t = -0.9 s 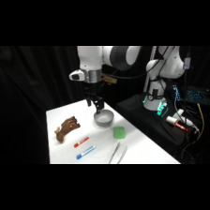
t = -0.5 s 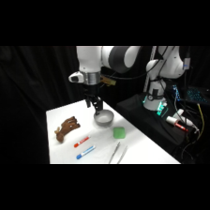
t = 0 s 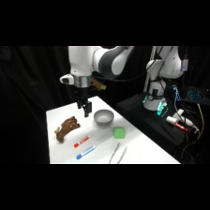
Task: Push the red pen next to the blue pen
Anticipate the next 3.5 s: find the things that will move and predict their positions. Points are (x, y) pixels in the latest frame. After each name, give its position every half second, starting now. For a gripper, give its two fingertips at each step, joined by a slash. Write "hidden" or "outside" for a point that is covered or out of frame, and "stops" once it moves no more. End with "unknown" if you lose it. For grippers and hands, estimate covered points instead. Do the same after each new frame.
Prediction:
red marker pen: (82, 141) (82, 141) (82, 141) (82, 141) (82, 141) (85, 147) (87, 152) (89, 154)
blue marker pen: (86, 152) (86, 152) (86, 152) (86, 152) (86, 152) (87, 154) (88, 156) (90, 159)
black robot gripper: (79, 108)/(86, 117) (74, 112)/(80, 121) (73, 118)/(78, 126) (77, 128)/(79, 132) (82, 135)/(83, 137) (86, 143)/(86, 144) (88, 148)/(89, 150) (87, 142)/(91, 147)

